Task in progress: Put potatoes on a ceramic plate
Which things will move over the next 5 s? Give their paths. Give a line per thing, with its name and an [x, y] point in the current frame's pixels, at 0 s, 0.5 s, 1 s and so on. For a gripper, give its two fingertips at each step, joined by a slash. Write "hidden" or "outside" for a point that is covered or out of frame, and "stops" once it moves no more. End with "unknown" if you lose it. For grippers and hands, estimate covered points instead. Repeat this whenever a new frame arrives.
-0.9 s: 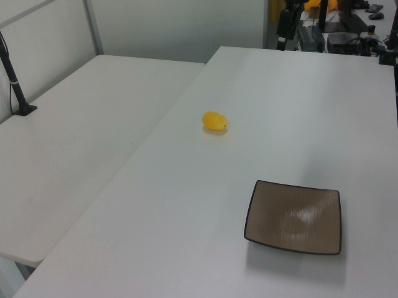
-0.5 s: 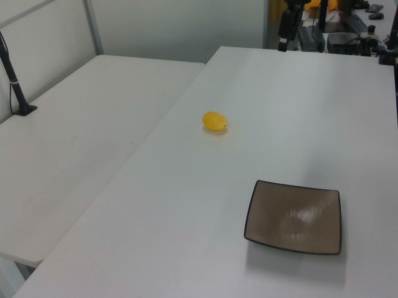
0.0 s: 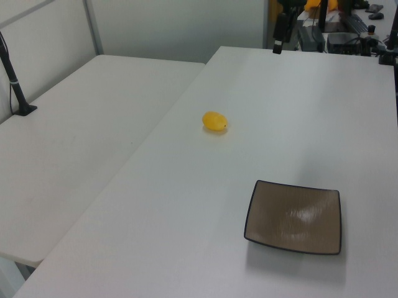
yellow potato: [215, 121] [215, 121] [215, 121] [215, 121] [215, 121] [215, 121] [214, 122] [216, 107] [246, 77] [282, 68] [301, 100]
gripper: [285, 43]/[277, 53] [250, 48]/[236, 56] [224, 75]/[207, 82] [217, 96]/[201, 106] [217, 108]/[202, 120] [217, 116]/[203, 128] [215, 121]/[206, 130] [215, 112]/[205, 120] [242, 72]/[232, 80] [289, 61]/[283, 70] [299, 97]/[297, 108]

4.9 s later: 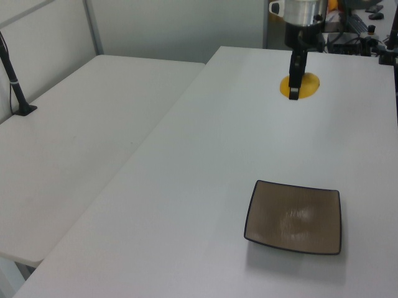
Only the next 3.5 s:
yellow potato: [300, 86] [303, 139] [293, 194] [295, 216] [299, 219] stops
gripper: [296, 88]/[294, 98] [300, 138]/[299, 152] [290, 194]/[288, 210] [291, 214]/[289, 231] [290, 204]/[286, 229] [286, 109]/[275, 124] [315, 50]/[299, 62] [307, 44]/[300, 55]

